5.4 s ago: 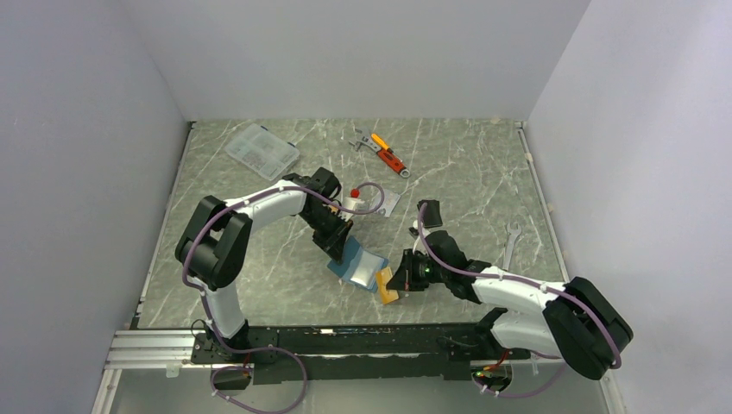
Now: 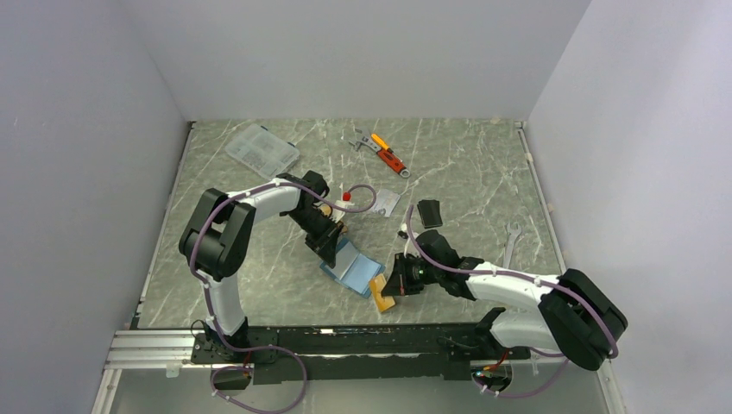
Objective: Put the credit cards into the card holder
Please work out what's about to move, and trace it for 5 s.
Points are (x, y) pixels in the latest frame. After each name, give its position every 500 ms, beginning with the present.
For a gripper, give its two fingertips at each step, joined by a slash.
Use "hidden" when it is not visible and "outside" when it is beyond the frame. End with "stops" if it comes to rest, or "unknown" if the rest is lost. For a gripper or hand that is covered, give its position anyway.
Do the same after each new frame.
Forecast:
orange credit card: (382, 294) (382, 294) (383, 294) (383, 295) (383, 295) (381, 293) (377, 290) (374, 286) (370, 283) (367, 279) (363, 276)
robot's right gripper: (382, 292)/(382, 292) (383, 294)/(383, 294) (383, 295)/(383, 295) (381, 292)/(381, 292) (382, 292)/(382, 292) (384, 294)/(384, 294) (383, 294)/(383, 294) (381, 293)/(381, 293) (380, 290)/(380, 290) (375, 283)/(375, 283) (366, 276)/(366, 276)

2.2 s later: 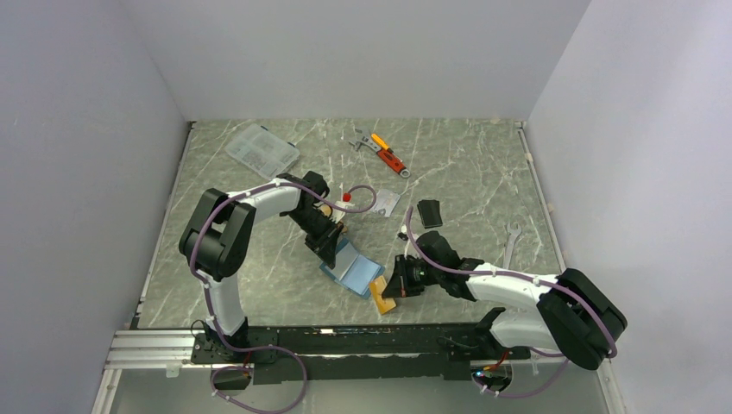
orange credit card: (383, 295) (380, 292) (376, 288) (372, 285) (369, 281) (365, 278) (361, 274) (361, 275) (363, 278) (364, 281) (366, 284)
robot's right gripper: (383, 294)/(383, 294) (384, 294)/(384, 294) (382, 294)/(382, 294) (380, 292)/(381, 292) (379, 288)/(379, 288) (369, 278)/(369, 278) (361, 272)/(361, 272) (359, 273)/(360, 273) (359, 275)/(359, 275) (361, 278)/(361, 278) (364, 282)/(364, 282)

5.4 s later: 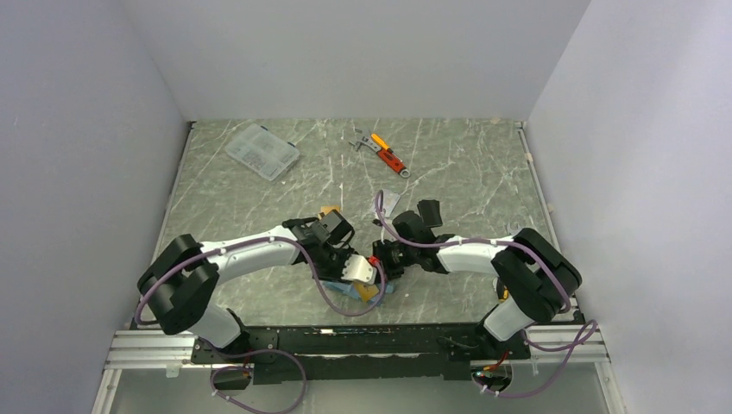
orange credit card: (367, 287) (374, 290) (378, 284) (374, 278) (365, 280) stops
robot's left gripper: (338, 270)/(335, 280) (337, 277)/(336, 283) (343, 289)/(343, 293) (336, 282)/(335, 287) (329, 280)/(328, 285) (333, 284)/(332, 292) (318, 273)/(315, 282) (326, 282)/(323, 290) (332, 279)/(328, 288) (332, 258)/(329, 270) (332, 218)/(326, 257)
robot's right gripper: (365, 283)/(365, 283) (374, 286)/(374, 286) (381, 280)/(381, 280) (374, 270)/(374, 270) (365, 279)/(365, 279) (363, 272)/(364, 272) (364, 272)/(364, 272) (364, 272)/(364, 272) (370, 273)/(370, 273) (364, 273)/(365, 273) (363, 276)/(363, 276)

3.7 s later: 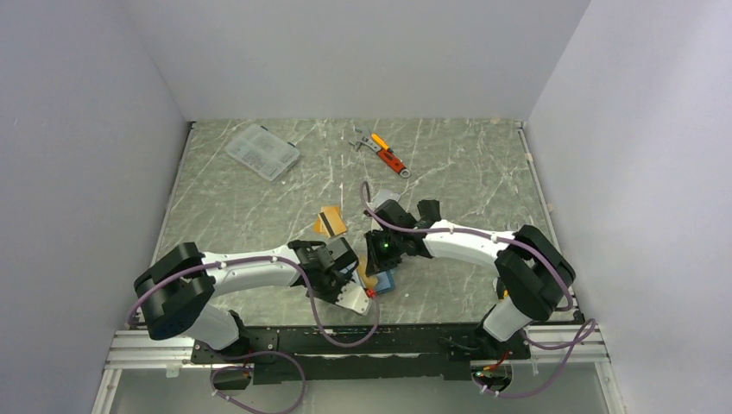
robot's left gripper: (329, 288)/(326, 294) (336, 259)/(332, 274) (330, 222)/(321, 259) (325, 237)/(321, 277) (337, 288)/(329, 303) (347, 285)/(344, 290) (342, 291)/(338, 297) (342, 293)/(337, 299) (346, 275)/(343, 281) (349, 279)/(344, 285) (350, 280)/(344, 287)

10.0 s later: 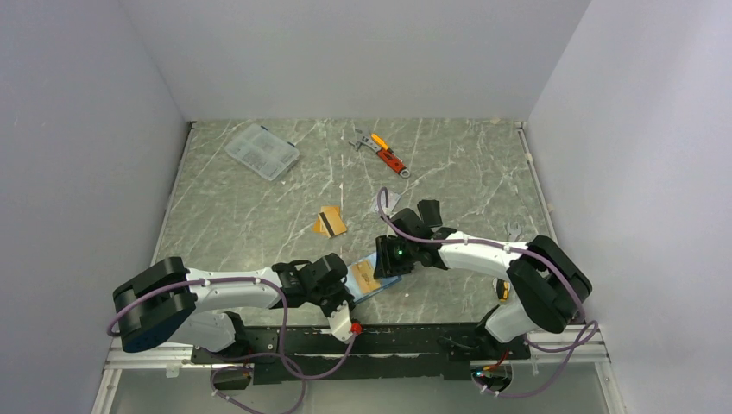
robot's left gripper: (348, 291)/(346, 292) (348, 291)/(346, 292) (347, 291)/(346, 292) (344, 293)/(344, 293) (338, 296)/(338, 296) (338, 296)/(338, 296) (339, 292)/(339, 292) (334, 285)/(333, 287) (345, 209)/(346, 213) (355, 193)/(357, 196) (340, 198)/(342, 200)
robot's right gripper: (376, 276)/(384, 274) (379, 272)/(379, 272) (368, 276)/(368, 276) (364, 278)/(364, 278) (364, 281)/(364, 281) (366, 284)/(366, 284) (364, 288)/(365, 288) (379, 253)/(390, 251) (404, 197)/(421, 200) (386, 174)/(402, 177) (374, 183)/(391, 182)

